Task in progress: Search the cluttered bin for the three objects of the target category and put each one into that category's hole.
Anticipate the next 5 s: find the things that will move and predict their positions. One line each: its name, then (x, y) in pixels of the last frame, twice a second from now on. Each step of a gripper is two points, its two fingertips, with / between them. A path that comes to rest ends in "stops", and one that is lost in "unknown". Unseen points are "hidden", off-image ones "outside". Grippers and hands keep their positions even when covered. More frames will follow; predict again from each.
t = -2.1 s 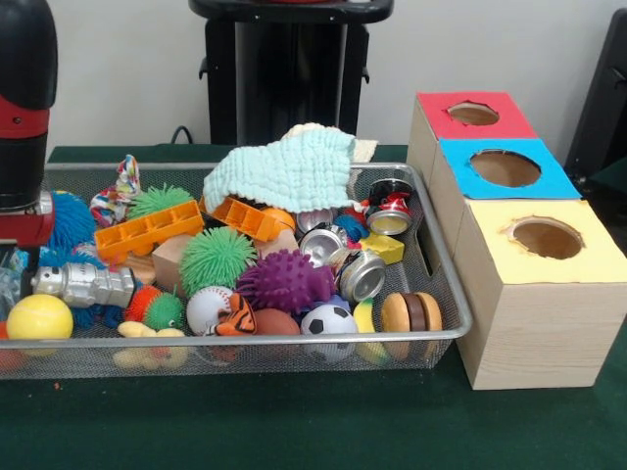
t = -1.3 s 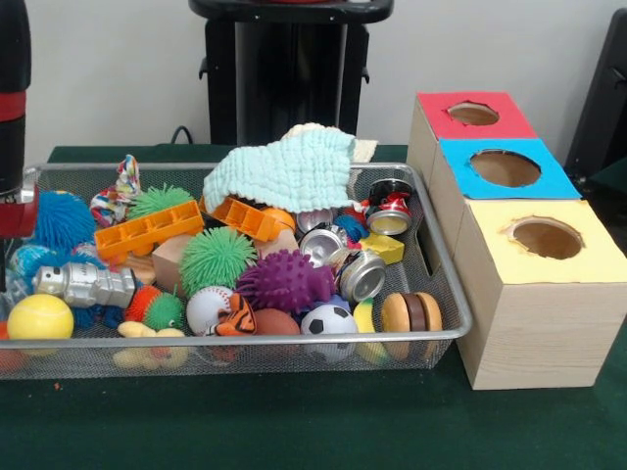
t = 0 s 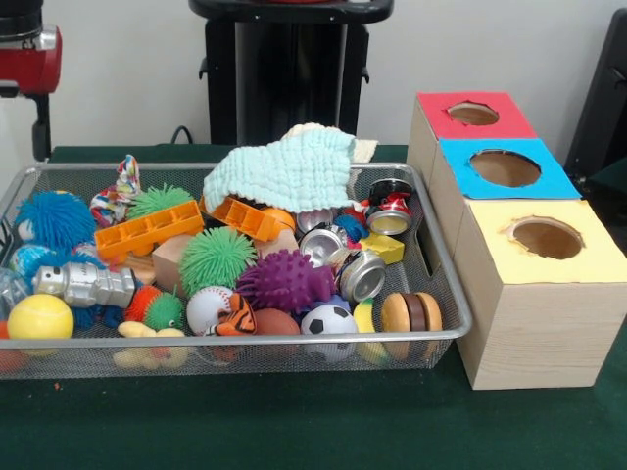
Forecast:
crushed clear plastic bottle: (4, 292) (4, 292) (5, 294) (7, 299) (3, 305) (2, 305) (2, 306) (2, 309) stops
silver toy robot: (84, 285) (84, 285) (90, 286) (114, 288) (166, 295) stops
yellow tennis ball: (40, 324) (40, 324) (49, 329) (72, 340) (95, 340) stops
smooth red-orange ball: (4, 347) (4, 347) (6, 346) (15, 346) (29, 346) (29, 346) (29, 346) (29, 346) (32, 346) (40, 346) (40, 346)
gripper: (18, 161)/outside outside (30, 261)/outside (57, 289)/(17, 294) (24, 317)/outside outside outside outside outside outside outside

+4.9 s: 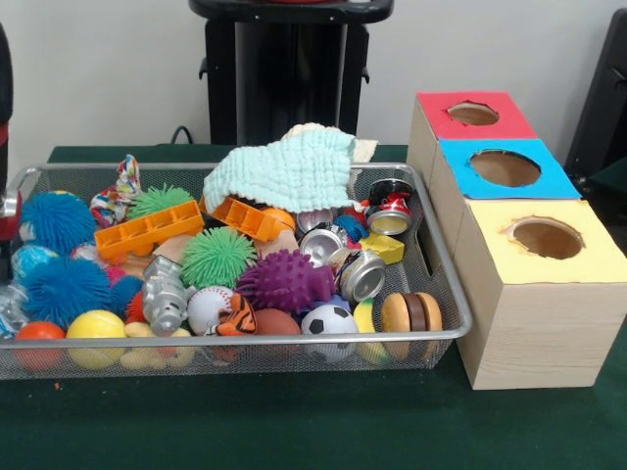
crushed clear plastic bottle: (5, 312) (5, 311) (5, 320) (5, 323) (18, 323) (20, 315) (17, 314) (22, 327) stops
yellow tennis ball: (96, 340) (96, 340) (101, 338) (102, 340) (125, 338) (125, 333) (124, 330) (125, 336) (125, 336) (127, 337) (131, 338)
smooth red-orange ball: (40, 346) (40, 346) (44, 346) (45, 346) (72, 345) (70, 339) (67, 336) (71, 344) stops
gripper: outside outside (1, 298)/outside (0, 309)/outside outside outside outside outside (31, 264)/(31, 264) (90, 336)/(86, 336) (104, 342)/(60, 348)

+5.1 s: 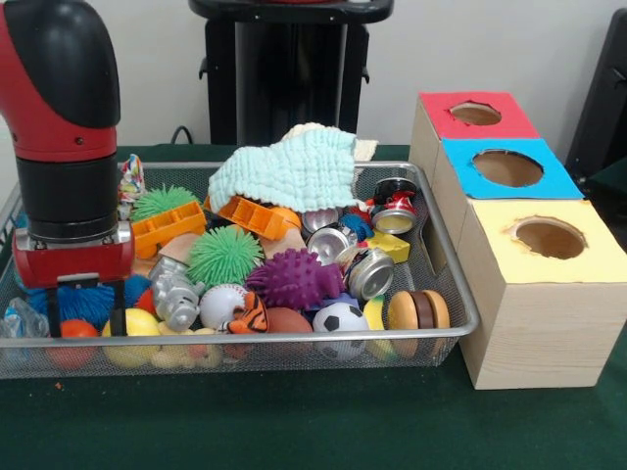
gripper: (106, 342)/(62, 348) (93, 328)/(49, 333) (29, 254)/outside outside (11, 285)/outside (8, 300)/outside (31, 273)/outside (31, 251)/outside (67, 280)/(24, 285) (94, 305)/(54, 311) (70, 313)/(29, 319)

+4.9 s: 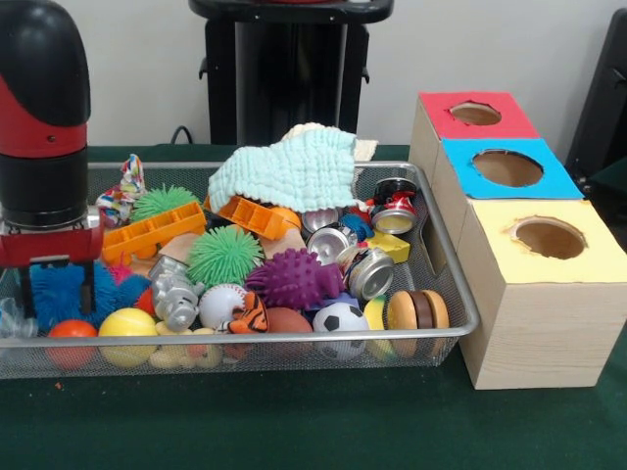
crushed clear plastic bottle: (14, 328) (24, 333) (24, 333) (24, 333) (24, 336) (25, 338) (23, 339) (17, 332) (5, 319) (1, 302) (3, 285)
gripper: (76, 315)/(35, 321) (50, 306)/(7, 310) (23, 297)/outside (54, 316)/(12, 321) (56, 323)/(15, 328) (47, 335)/(6, 340) (37, 331)/(18, 333) (35, 326)/(16, 328) outside outside outside

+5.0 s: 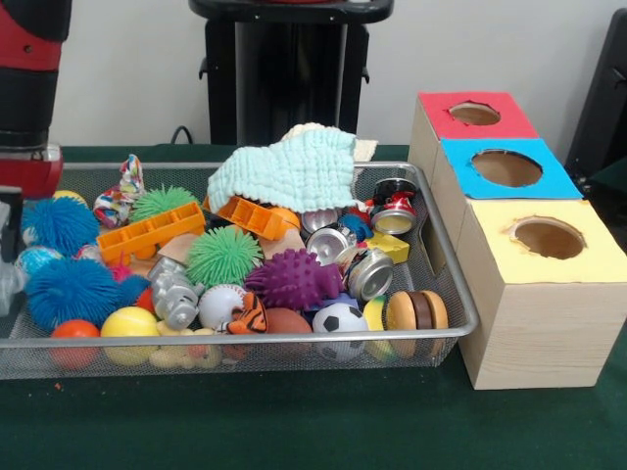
crushed clear plastic bottle: (3, 285) (19, 221) (88, 157) (231, 109) (356, 90) (449, 73) (505, 78) (477, 111) (481, 129) (507, 132) (483, 147)
gripper: outside (11, 196)/(11, 196) (67, 122)/(67, 122) (221, 74)/(221, 74) (359, 56)/(359, 56) (449, 43)/(449, 43) (514, 45)/(514, 45) (482, 82)/(482, 82) (474, 109)/(474, 109) (524, 99)/(524, 99) (481, 123)/(481, 123)

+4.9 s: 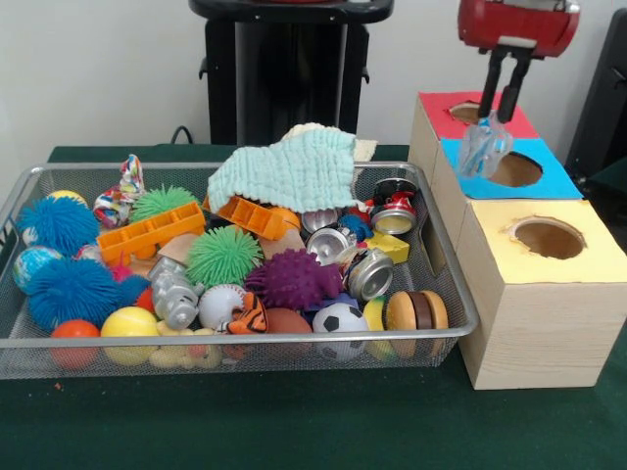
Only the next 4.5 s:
crushed clear plastic bottle: (484, 147) (477, 149) (494, 136) (496, 132) (505, 128) (533, 131) (519, 173) hidden hidden hidden
gripper: (497, 115)/(497, 115) (470, 127)/(470, 127) (506, 107)/(506, 107) (502, 105)/(502, 105) (511, 102)/(511, 102) (534, 97)/(531, 96) (561, 96)/(525, 91) (555, 97)/(519, 92) (536, 86)/(497, 80) (435, 30)/(389, 21)

